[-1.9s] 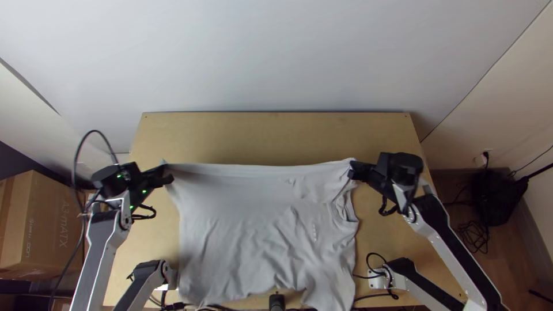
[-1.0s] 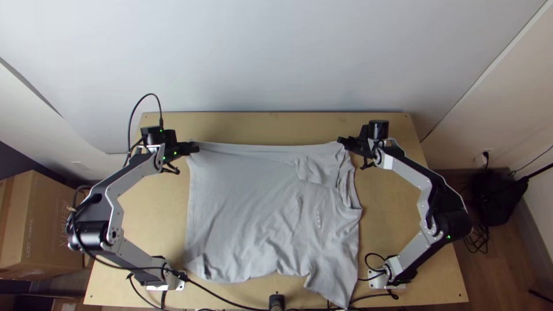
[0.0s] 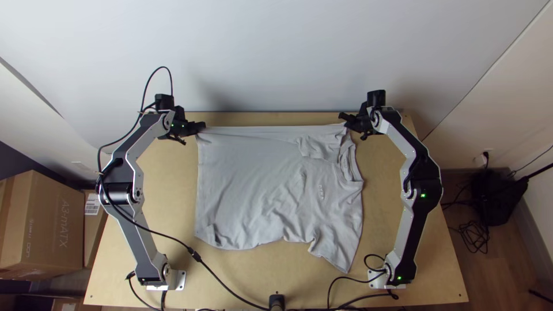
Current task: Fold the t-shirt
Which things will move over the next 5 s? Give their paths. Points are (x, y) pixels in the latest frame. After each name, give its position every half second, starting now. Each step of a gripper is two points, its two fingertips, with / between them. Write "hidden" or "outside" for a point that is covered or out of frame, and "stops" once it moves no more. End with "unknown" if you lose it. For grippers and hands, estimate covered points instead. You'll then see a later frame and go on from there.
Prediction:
light grey t-shirt: (281, 188) (282, 193) (282, 198) stops
robot's left gripper: (198, 129)/(198, 129) (195, 142)/(195, 142) (195, 156)/(195, 156) (197, 169)/(197, 169) (180, 173)/(201, 171) (172, 177)/(194, 176) (170, 179)/(193, 178) (192, 208)/(212, 221) (192, 223)/(209, 239) (199, 223)/(215, 239) (201, 222)/(217, 237)
robot's right gripper: (338, 120)/(355, 128) (339, 126)/(358, 134) (341, 145)/(359, 153) (339, 158)/(358, 165) (350, 166)/(370, 174) (356, 210)/(377, 221) (350, 232)/(372, 241) (343, 239)/(366, 244) (341, 235)/(363, 239) (352, 235)/(352, 235) (353, 233)/(353, 233)

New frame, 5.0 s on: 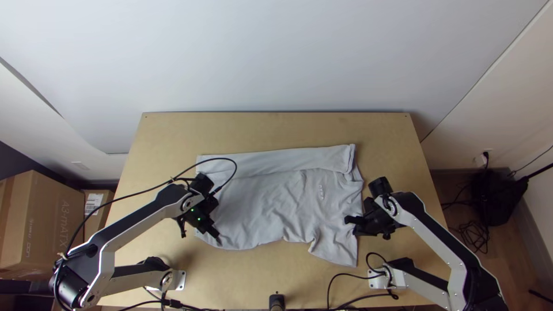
light grey t-shirt: (282, 200) (284, 195) (283, 185) (281, 175) (279, 171) (278, 169) (278, 169) (266, 171) (245, 173) (224, 176) (199, 175)
robot's left gripper: (201, 222)/(217, 237) (183, 215)/(201, 227) (190, 199)/(190, 199) (190, 170)/(190, 170) (195, 155)/(195, 155) (189, 148)/(208, 151) (179, 158)/(194, 154) (193, 177)/(206, 170) (210, 173)/(224, 168) (164, 182)/(178, 173) (112, 173)/(137, 169)
robot's right gripper: (353, 233)/(353, 233) (368, 215)/(368, 215) (365, 193)/(365, 193) (366, 169)/(366, 169) (347, 145)/(365, 150) (344, 128)/(362, 136) (375, 108)/(388, 124) (374, 113)/(384, 133) (376, 112)/(386, 132) (376, 116)/(388, 134) (378, 121)/(392, 137)

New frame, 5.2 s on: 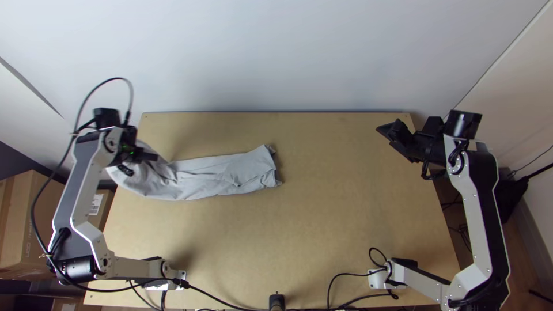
light grey t-shirt: (195, 173) (219, 174) (225, 173) (231, 172) (236, 172) (236, 172) (236, 172) (236, 172) (236, 172) (236, 172) (244, 170)
robot's left gripper: (123, 154)/(151, 158) (174, 138)/(198, 153) (215, 138)/(236, 153) (243, 145)/(261, 160) (264, 140)/(286, 153) (185, 103)/(216, 105) (129, 128)/(157, 119) (119, 127)/(147, 117) (126, 123)/(153, 114) (124, 120)/(151, 112) (117, 117)/(145, 108)
robot's right gripper: (376, 126)/(391, 141) (379, 138)/(394, 152) (381, 143)/(396, 157) (371, 160)/(387, 172) (343, 174)/(360, 182) (284, 151)/(308, 147) (243, 168)/(264, 155) (260, 172)/(280, 160) (293, 166)/(316, 159) (256, 146)/(276, 152) (250, 163)/(270, 167)

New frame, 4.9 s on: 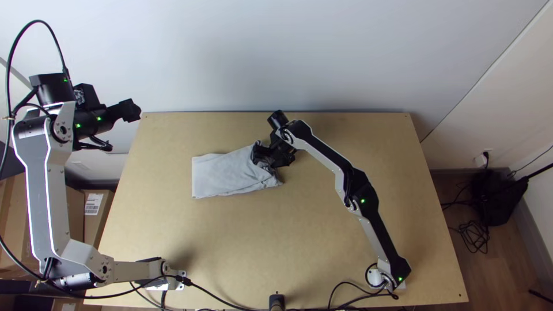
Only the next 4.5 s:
light grey t-shirt: (236, 172) (277, 162) (318, 151) (359, 141) (385, 143) stops
robot's left gripper: (116, 117)/(144, 108) (119, 118)/(146, 109) (117, 118)/(145, 109) (120, 117)/(147, 110) (118, 114)/(146, 107) (99, 102)/(130, 95) (34, 121)/(74, 109) (82, 175)/(115, 165) (116, 187)/(144, 180) (139, 192)/(165, 189)
robot's right gripper: (251, 162)/(271, 166) (256, 161)/(275, 165) (308, 141)/(325, 150) (381, 139)/(393, 154) (423, 146)/(435, 163) (496, 100)/(522, 119) (541, 79)/outside (482, 141)/(525, 151) (395, 177)/(428, 177) (371, 188)/(397, 187)

